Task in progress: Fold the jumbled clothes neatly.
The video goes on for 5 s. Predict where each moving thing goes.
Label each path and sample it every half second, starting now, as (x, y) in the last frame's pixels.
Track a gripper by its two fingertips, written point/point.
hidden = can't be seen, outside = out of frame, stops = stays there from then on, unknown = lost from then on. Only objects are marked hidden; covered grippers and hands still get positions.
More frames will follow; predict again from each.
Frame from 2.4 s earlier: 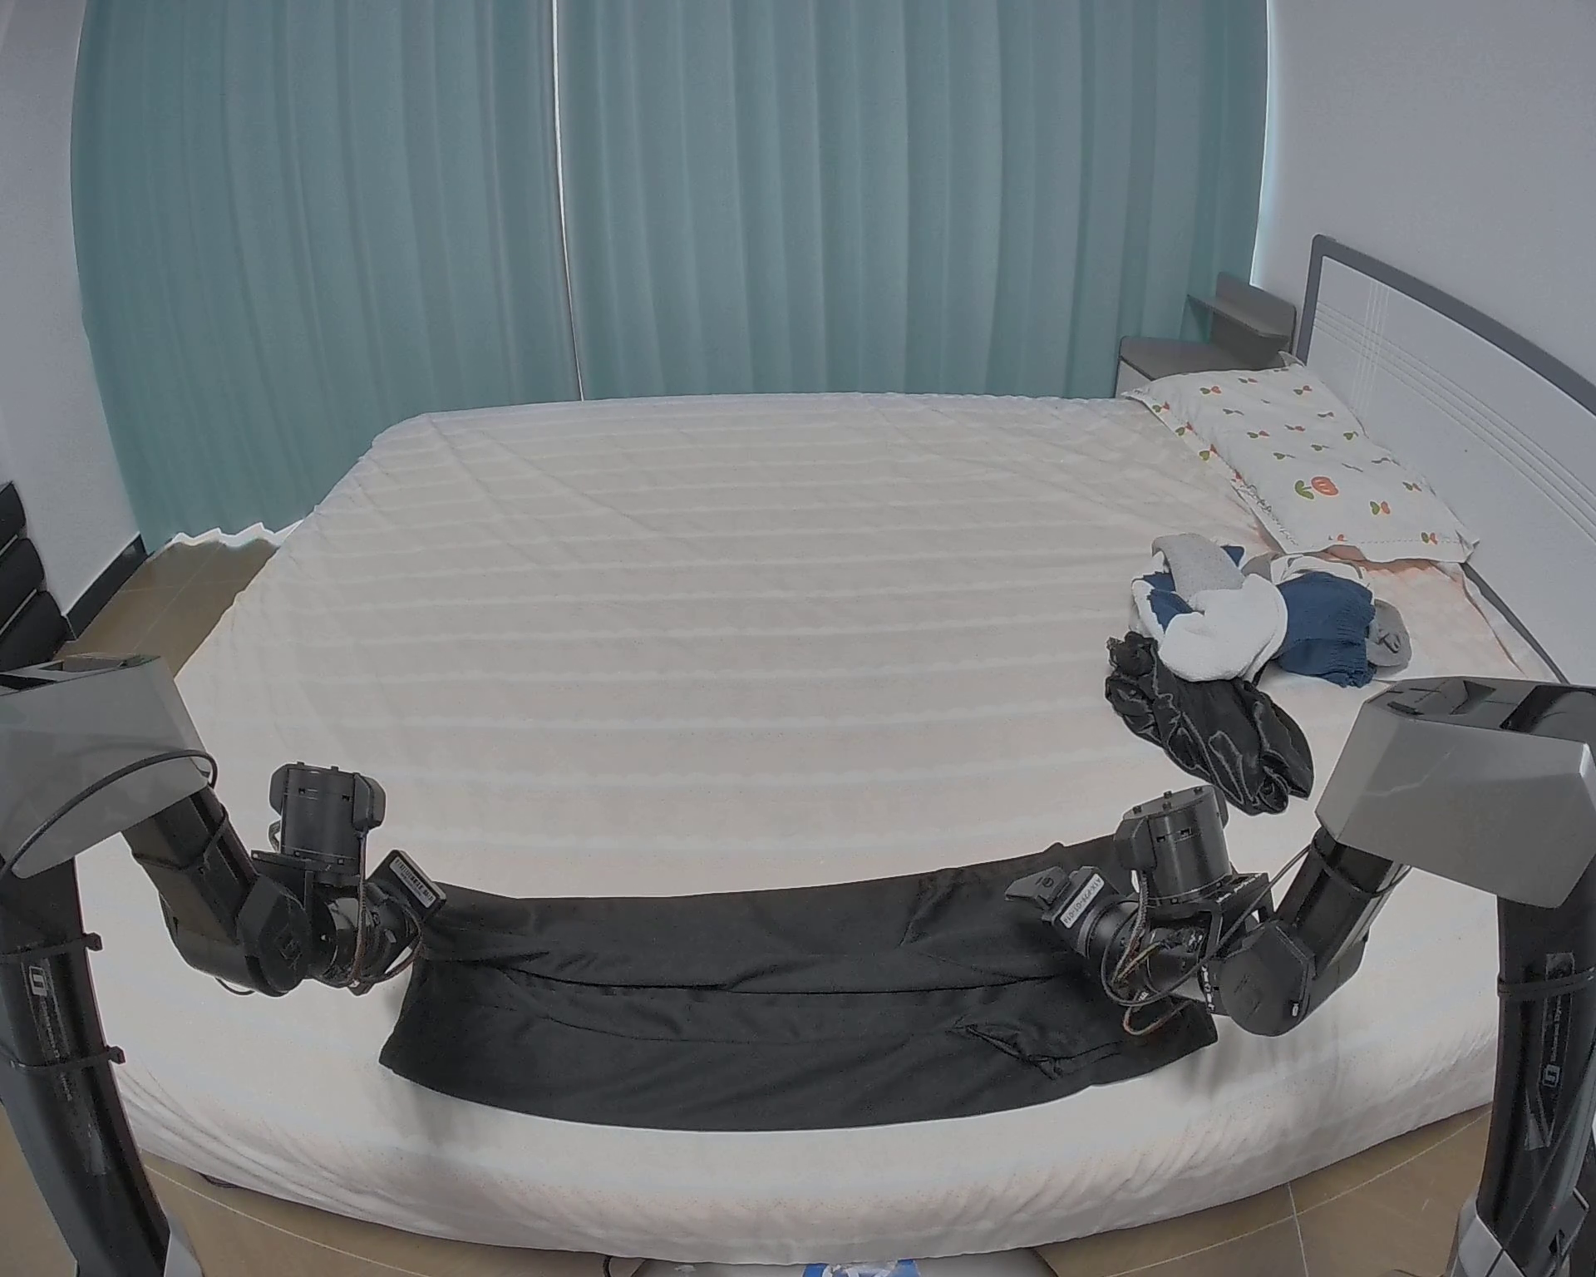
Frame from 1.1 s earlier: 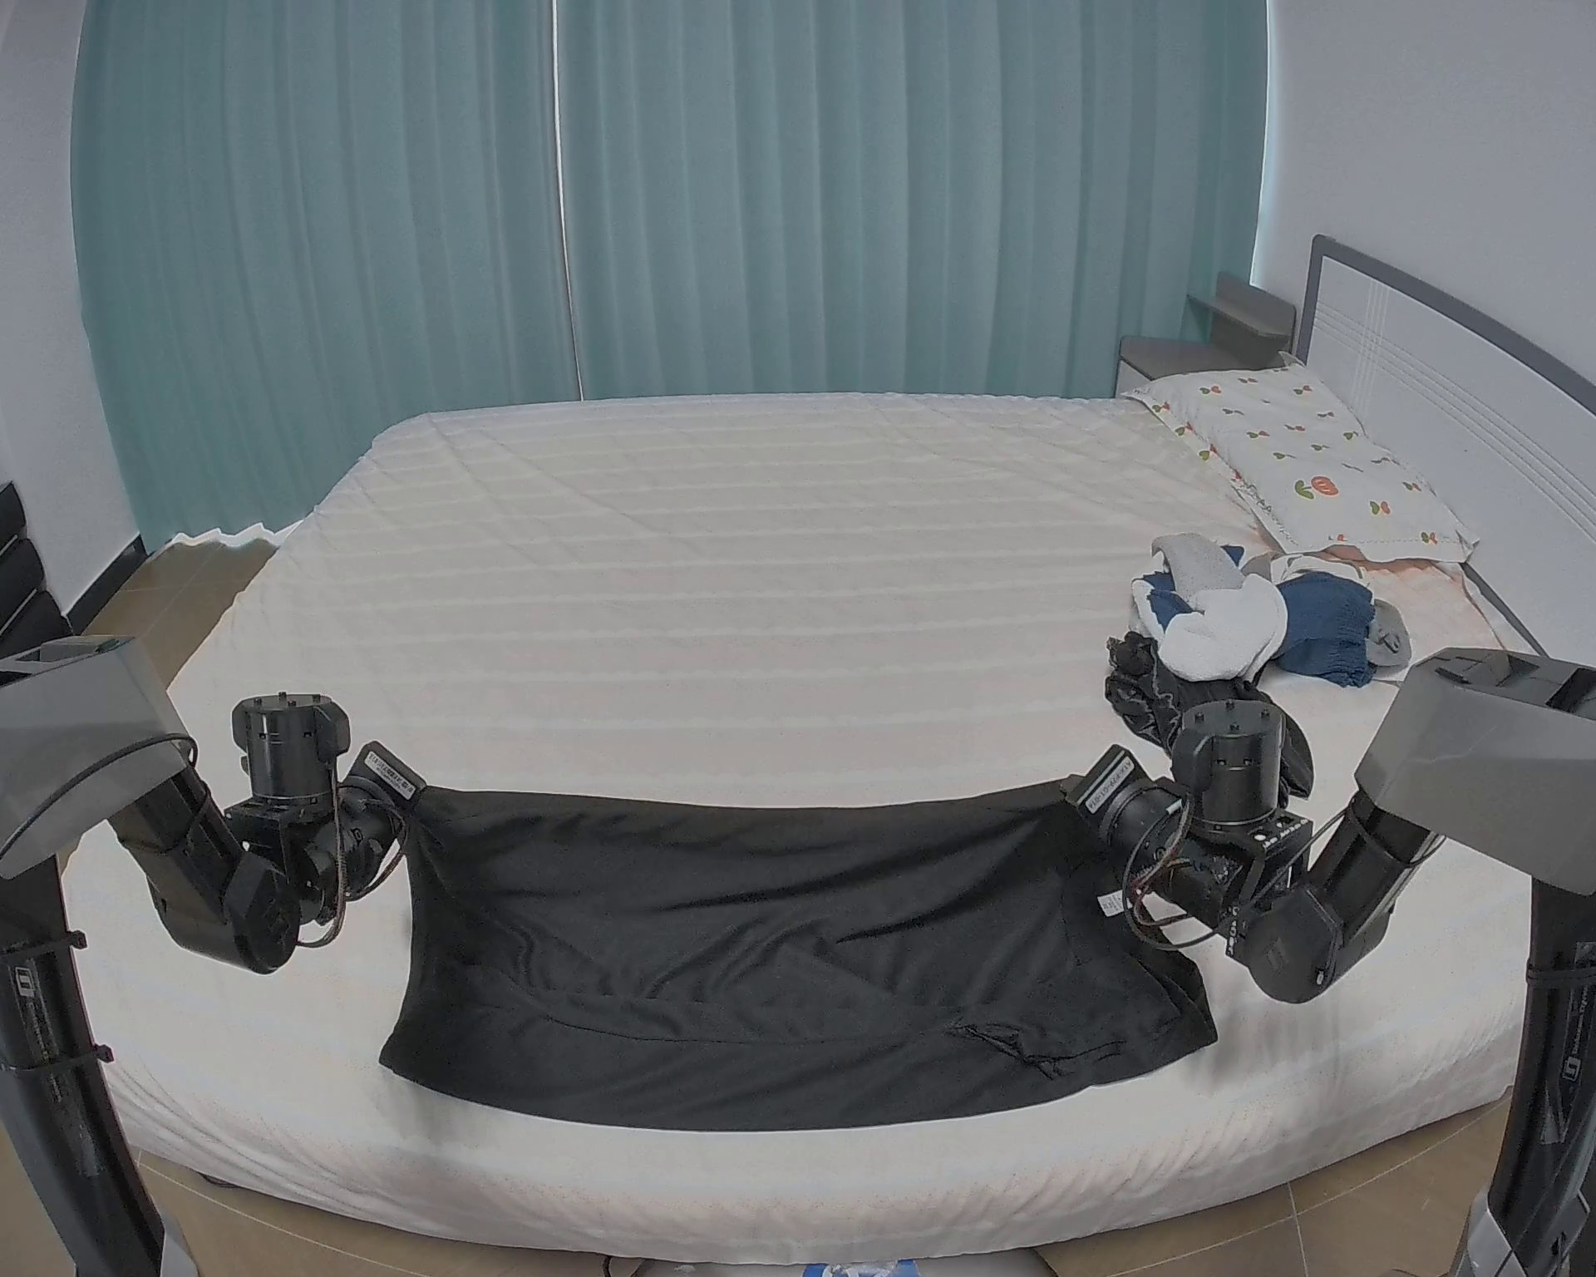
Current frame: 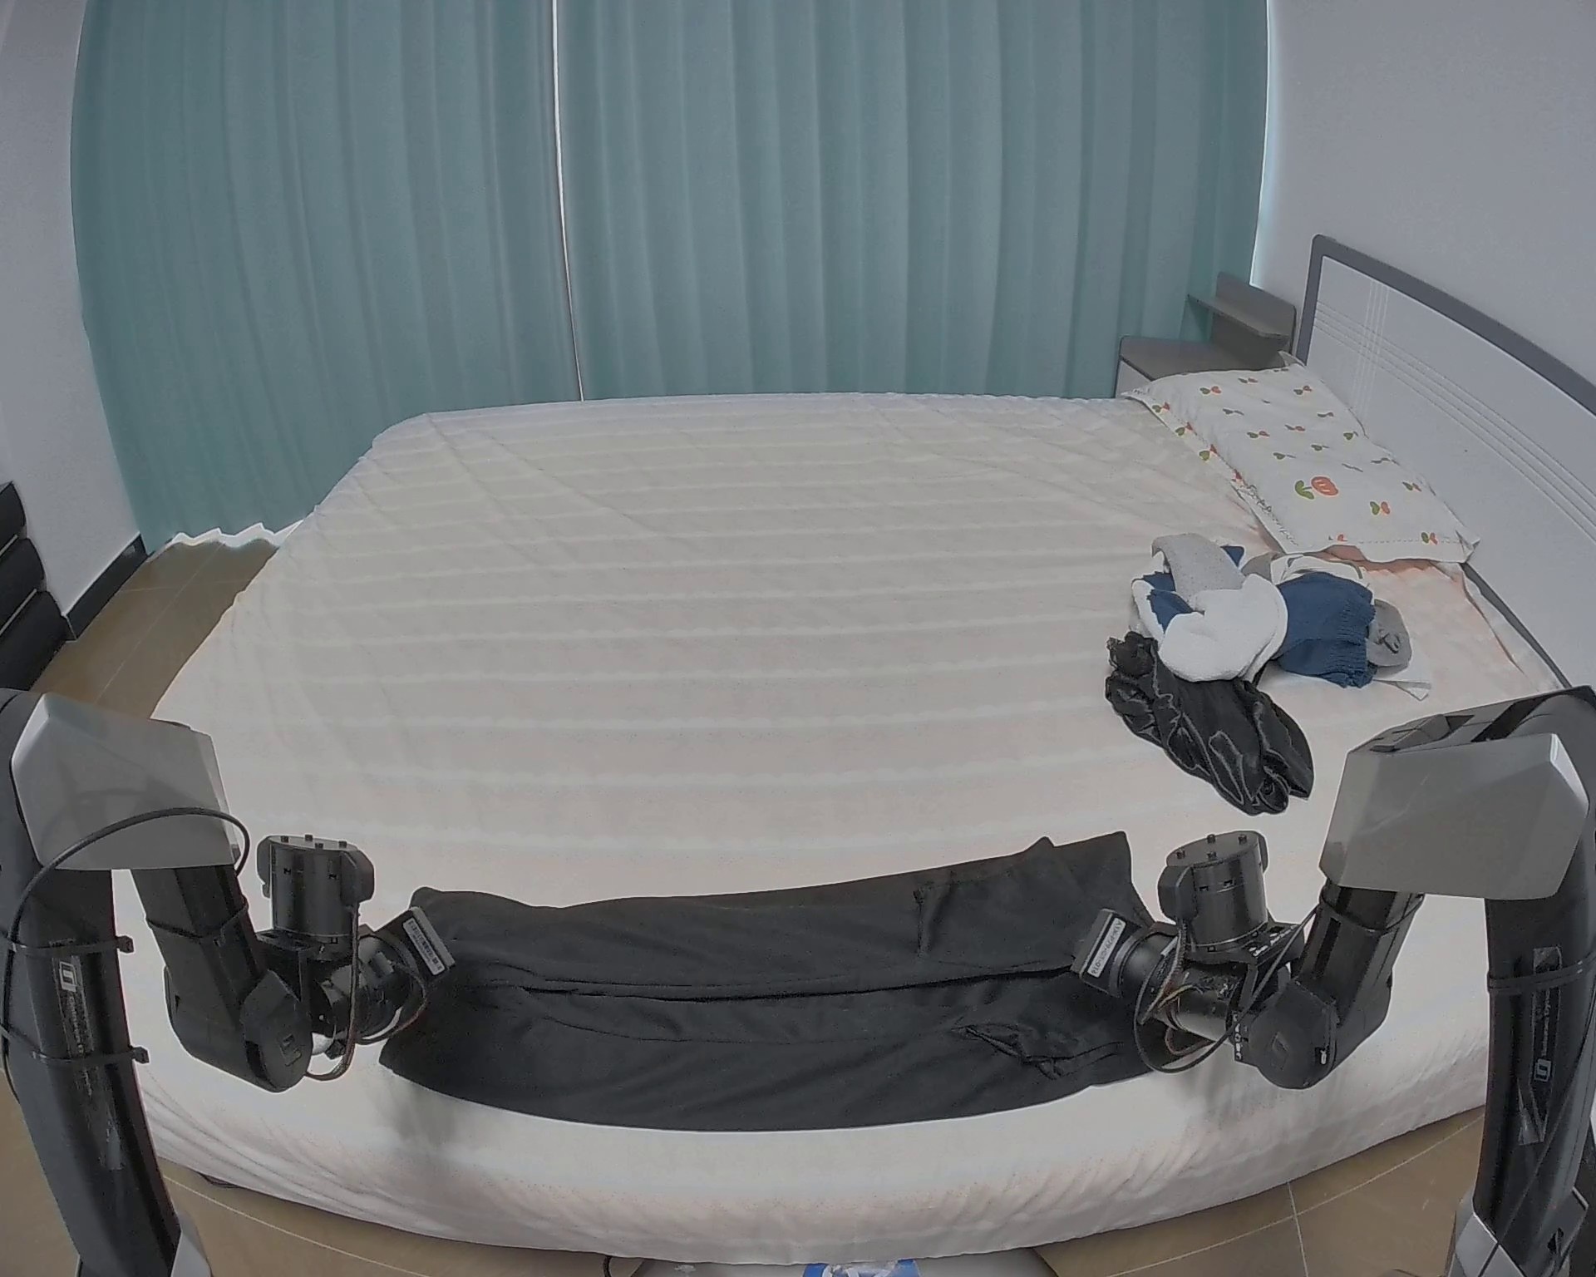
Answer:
robot's left gripper: (424, 950)/(429, 947) (421, 968)/(433, 961) (365, 981)/(452, 937) (372, 911)/(447, 849) (407, 910)/(482, 855) (435, 895)/(439, 892) (428, 888)/(432, 884) (410, 866)/(413, 862) (409, 843)/(412, 839) (398, 876)/(446, 822) (390, 915)/(450, 846)
robot's right gripper: (1084, 940)/(1088, 943) (1085, 953)/(1089, 956) (1056, 899)/(1136, 945) (1079, 812)/(1146, 870) (1096, 802)/(1144, 870) (1100, 798)/(1145, 867) (1084, 799)/(1133, 859) (1116, 815)/(1119, 818) (1134, 794)/(1137, 798) (1127, 800)/(1136, 813) (1132, 798)/(1176, 862)

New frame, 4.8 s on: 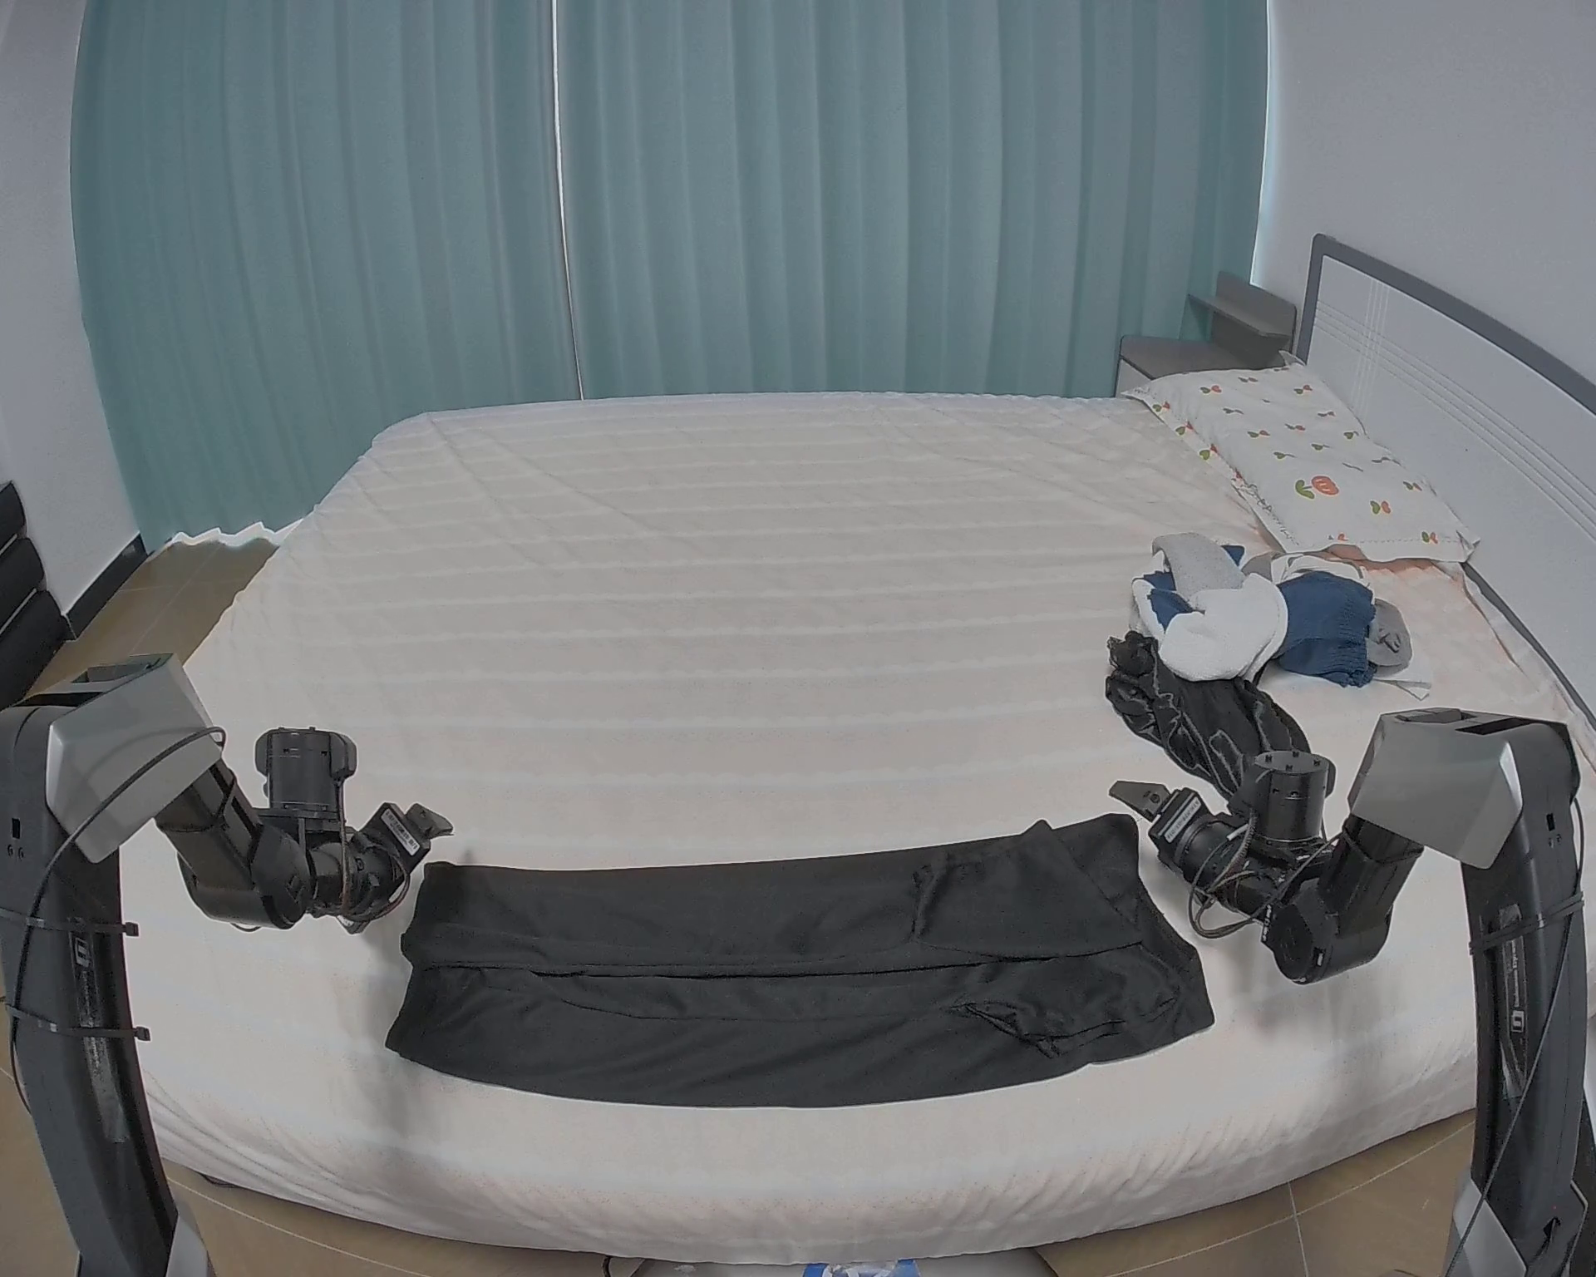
robot's left gripper: (389, 898)/(448, 828) (379, 955)/(453, 915) (405, 973)/(485, 948) (416, 979)/(492, 959) (428, 983)/(432, 982) (401, 978)/(406, 977) (392, 980)/(400, 978) (374, 989)/(455, 960) (387, 981)/(464, 946) stops
robot's right gripper: (1123, 781)/(1167, 844) (1135, 811)/(1178, 875) (1122, 823)/(1166, 885) (1116, 830)/(1161, 892) (1115, 834)/(1159, 895) (1115, 836)/(1160, 897) (1115, 838)/(1159, 899) (1110, 869)/(1161, 916) (1088, 932)/(1146, 955) (1118, 943)/(1121, 944) (1137, 923)/(1140, 925)

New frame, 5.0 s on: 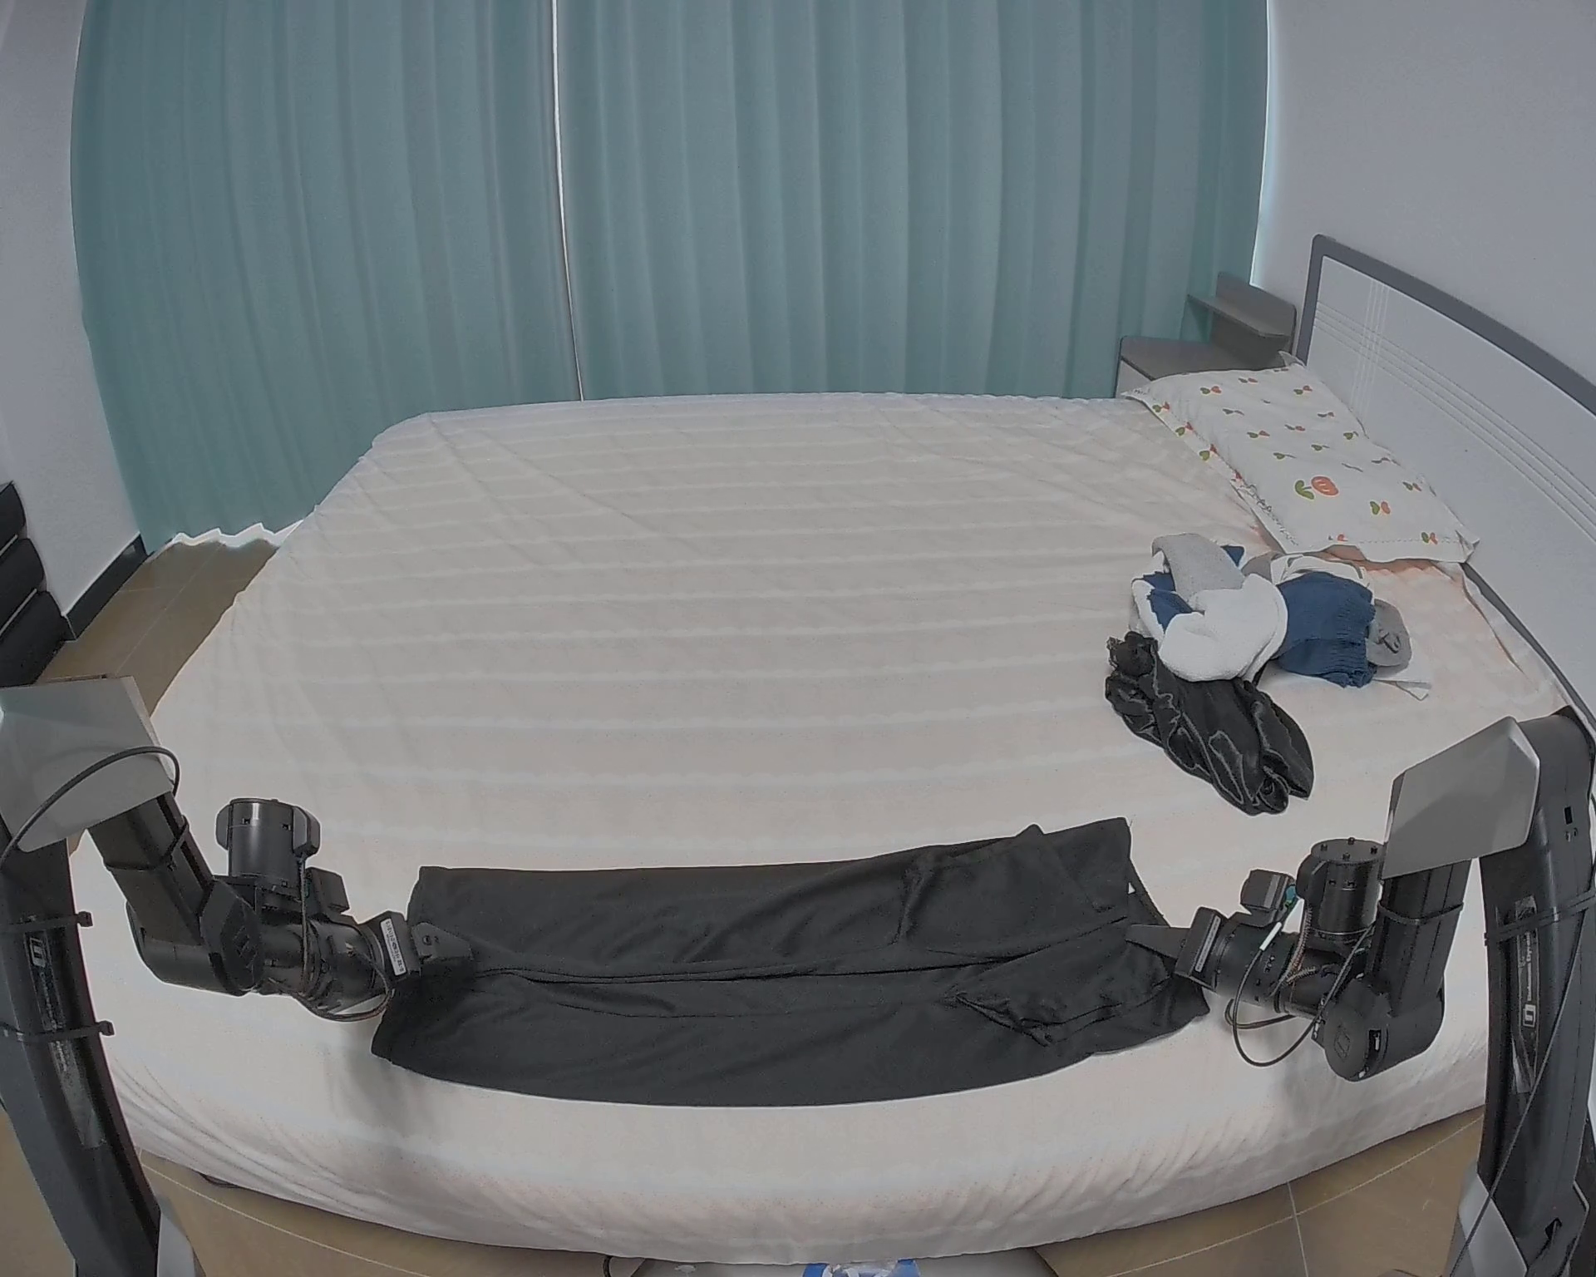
black trousers: (798, 970) (798, 968) (798, 968) (798, 968) (800, 961) (802, 950) (804, 940) (804, 931) (772, 927) (722, 926) (666, 925)
robot's left gripper: (389, 984)/(467, 950) (390, 985)/(468, 950) (384, 958)/(460, 917) (405, 964)/(490, 939) (439, 953)/(464, 945) (431, 936)/(437, 934) (425, 929)/(431, 926) (433, 895)/(439, 891) (461, 874)/(467, 870) (509, 856)/(515, 852) (608, 835)/(615, 830)
robot's right gripper: (1137, 923)/(1140, 925) (1141, 924)/(1144, 926) (1133, 891)/(1181, 924) (1144, 872)/(1187, 913) (1138, 875)/(1181, 915) (1140, 872)/(1183, 913) (1174, 811)/(1204, 868) stops

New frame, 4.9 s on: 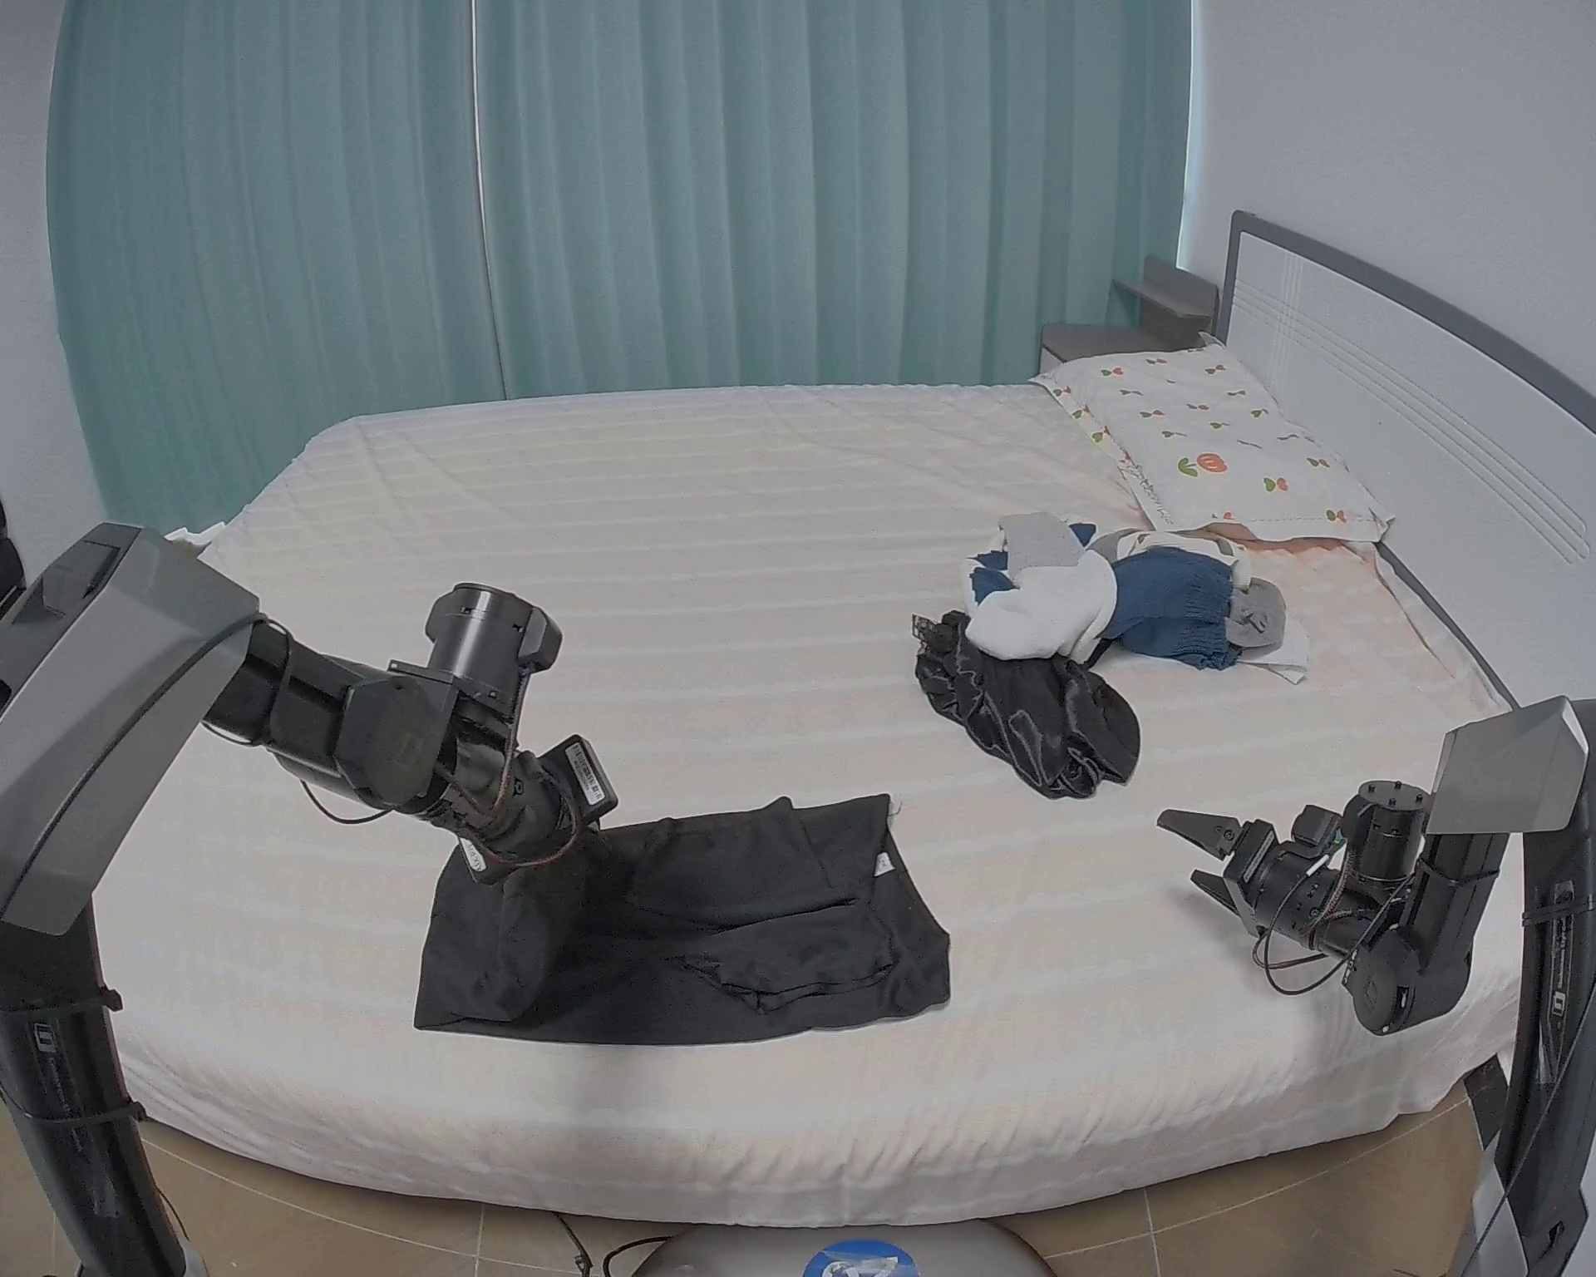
black trousers: (681, 925) (612, 921) (595, 934) (592, 937) (591, 935) (673, 940) (786, 945) (867, 950) (880, 958) stops
robot's left gripper: (588, 836)/(595, 831) (675, 828)/(683, 823) (683, 844)/(728, 809) (613, 848)/(698, 761) (484, 874)/(544, 771) (438, 908)/(491, 807) (437, 911)/(490, 812) (441, 913)/(495, 814) (443, 919)/(498, 822) stops
robot's right gripper: (1169, 811)/(1199, 868) (1164, 818)/(1195, 874) (1155, 827)/(1187, 883) (1151, 833)/(1184, 888) (1145, 836)/(1181, 890) (1114, 839)/(1160, 890) (1019, 868)/(1102, 900) (932, 874)/(1037, 872) (987, 900)/(993, 900) (1067, 944)/(1073, 943) (1092, 993)/(1136, 987)

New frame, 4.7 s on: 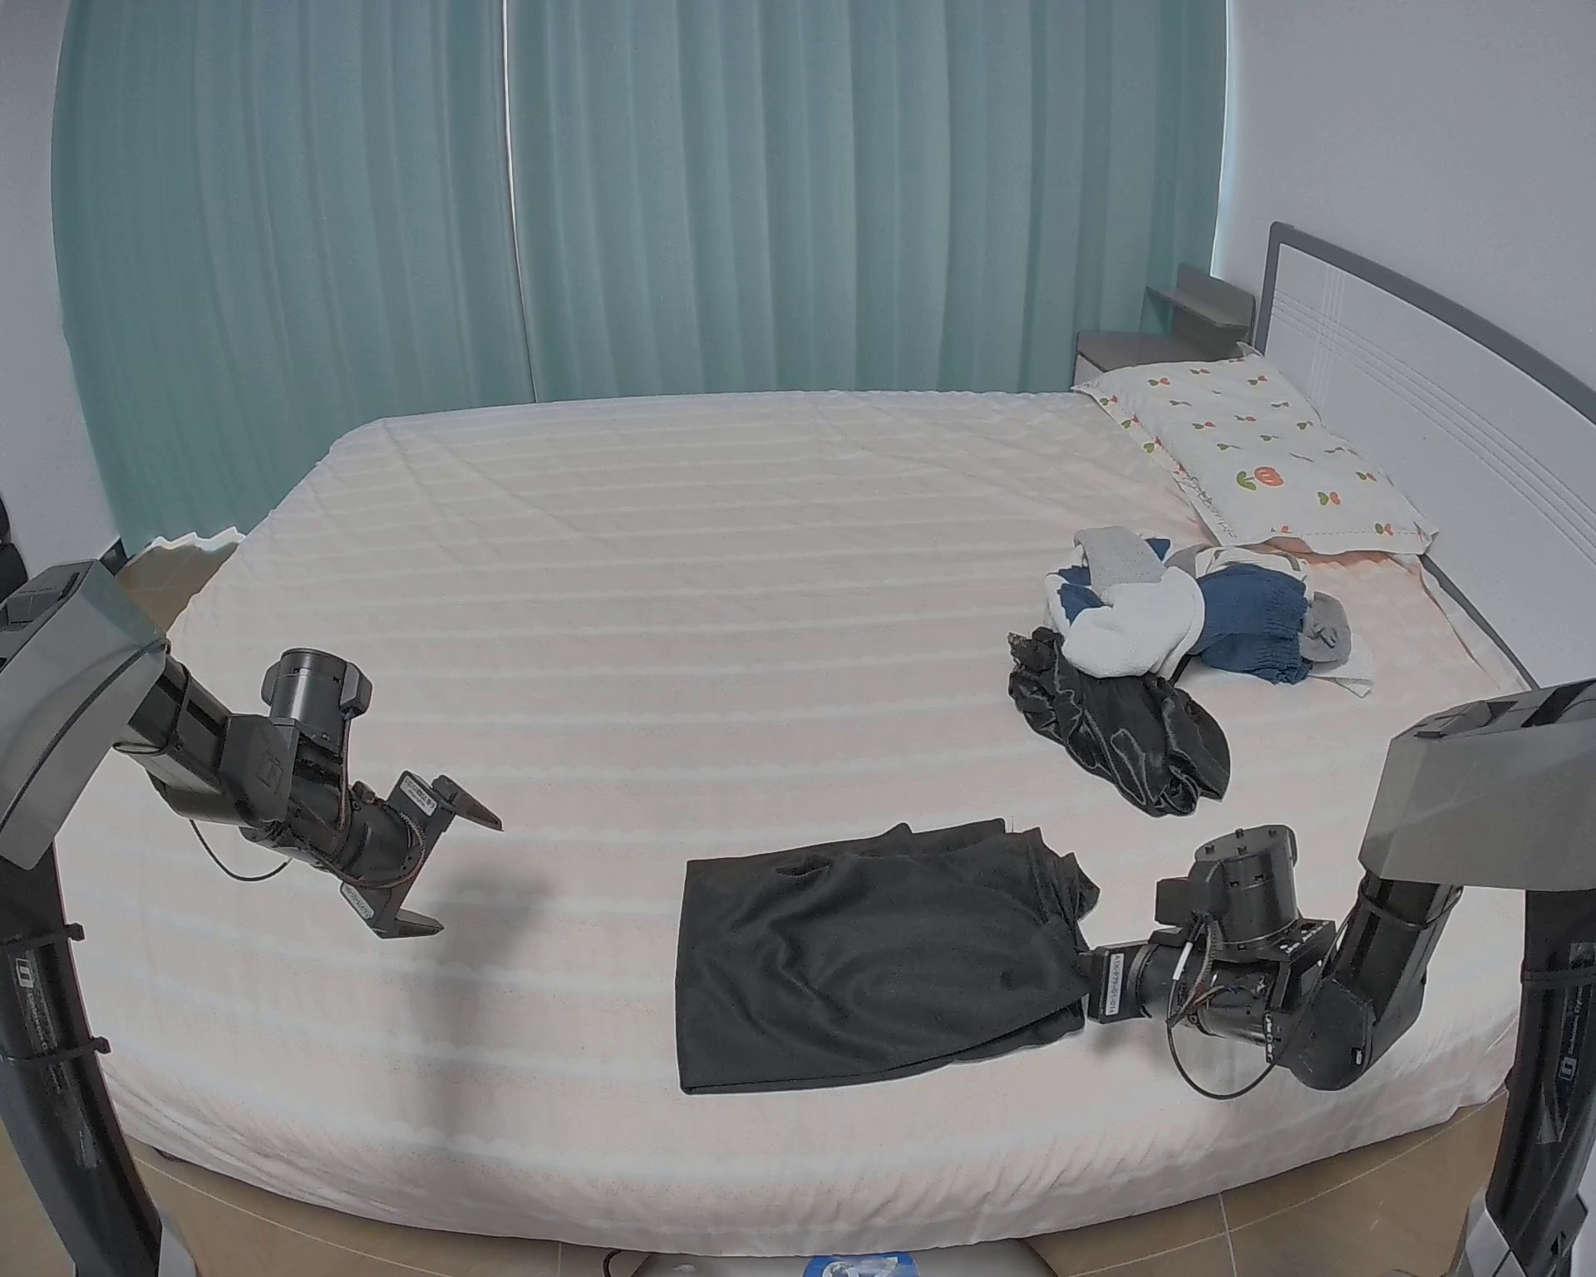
robot's left gripper: (443, 921)/(500, 825) (444, 922)/(501, 827) (443, 923)/(500, 827) (443, 923)/(500, 828) (444, 924)/(503, 830) (488, 920)/(548, 824) (492, 921)/(553, 825) stops
robot's right gripper: (1089, 950)/(1094, 949) (1081, 972)/(1173, 966) (1127, 867)/(1205, 887) (1017, 782)/(1088, 814) (1007, 784)/(1063, 832) (994, 799)/(1050, 846) (1014, 820)/(1028, 831) (1050, 802)/(1053, 805) (1059, 796)/(1062, 799) (1051, 791)/(1072, 811) (1062, 841)/(1112, 886)

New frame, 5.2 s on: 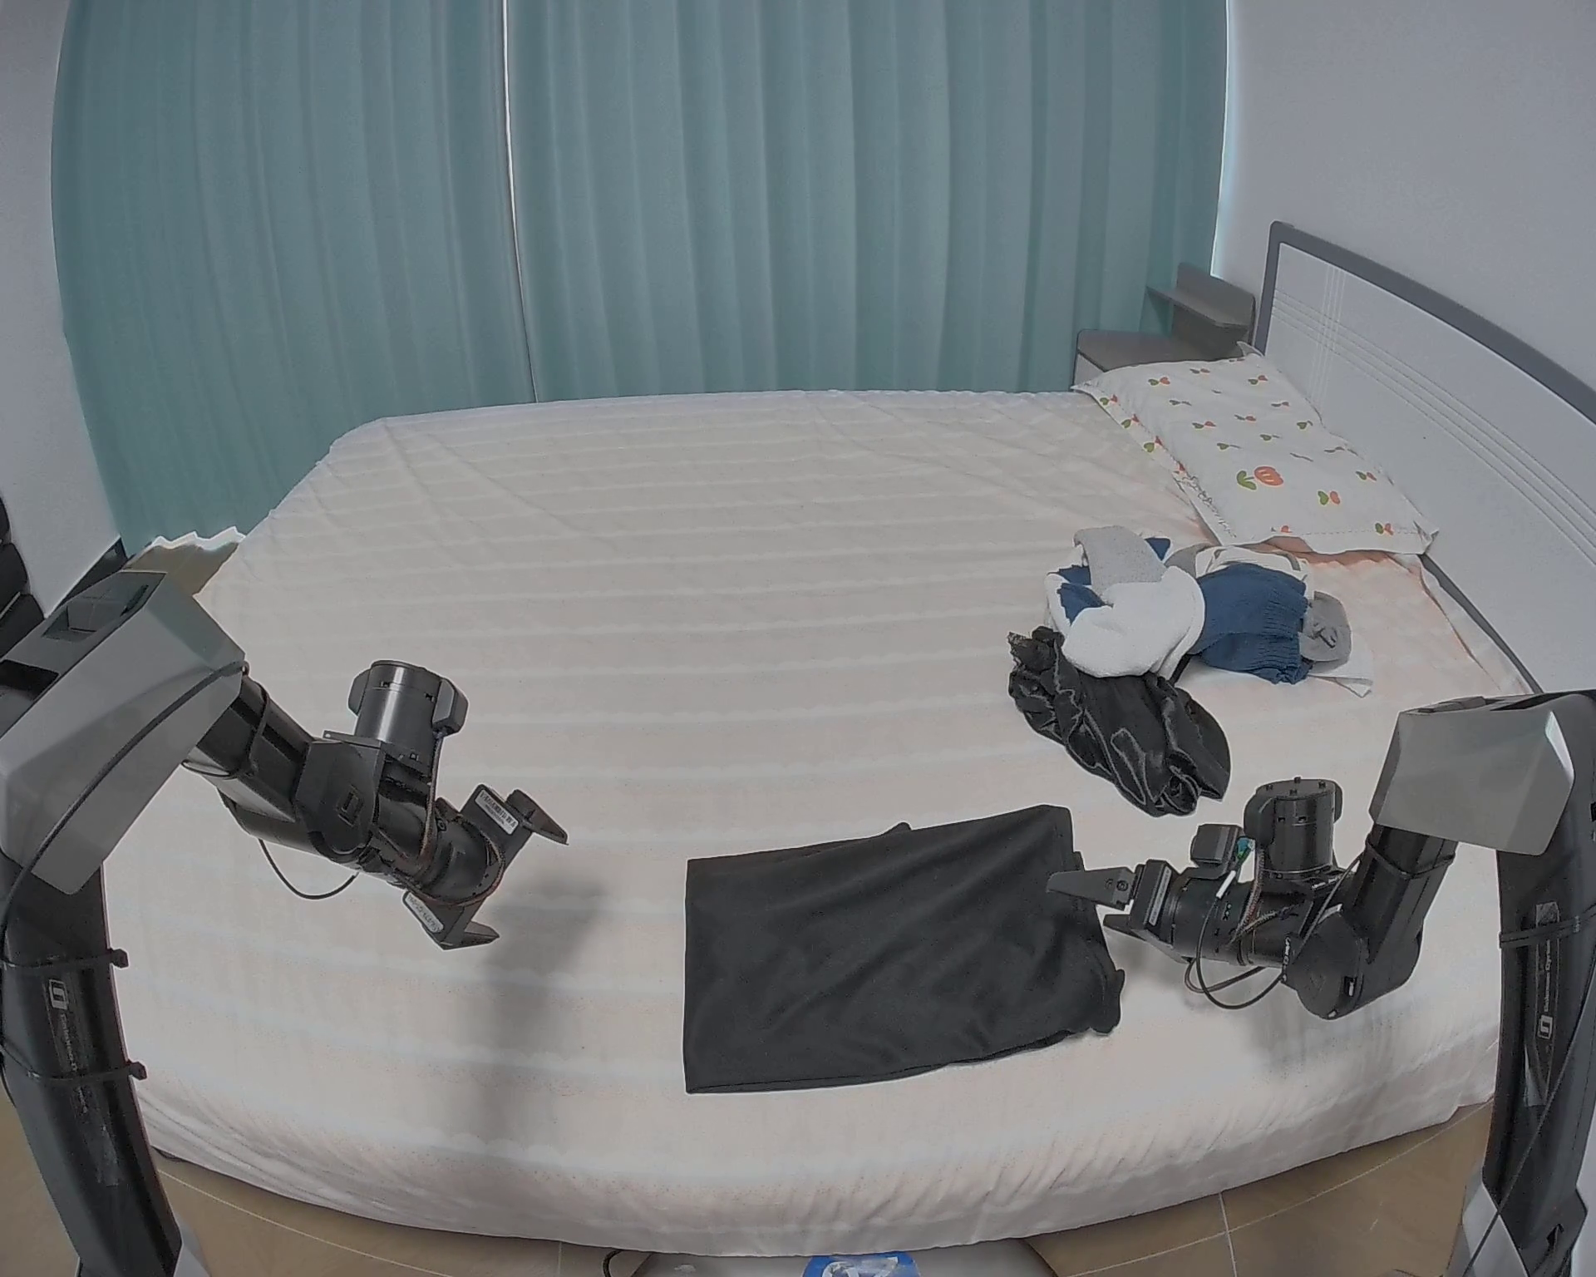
black trousers: (898, 953) (898, 953) (903, 953) (908, 953) (908, 953) (908, 952) (909, 951) (910, 950) (909, 934) (908, 918) (904, 906)
robot's right gripper: (1058, 874)/(1111, 911) (1047, 938)/(1108, 954) (1082, 981)/(1098, 981) (1110, 989)/(1114, 988) (1102, 896)/(1157, 911) (1044, 768)/(1093, 817) (1055, 801)/(1058, 804) (1071, 797)/(1073, 799) (1061, 776)/(1096, 818) (1116, 742)/(1147, 809) (1116, 740)/(1147, 807)

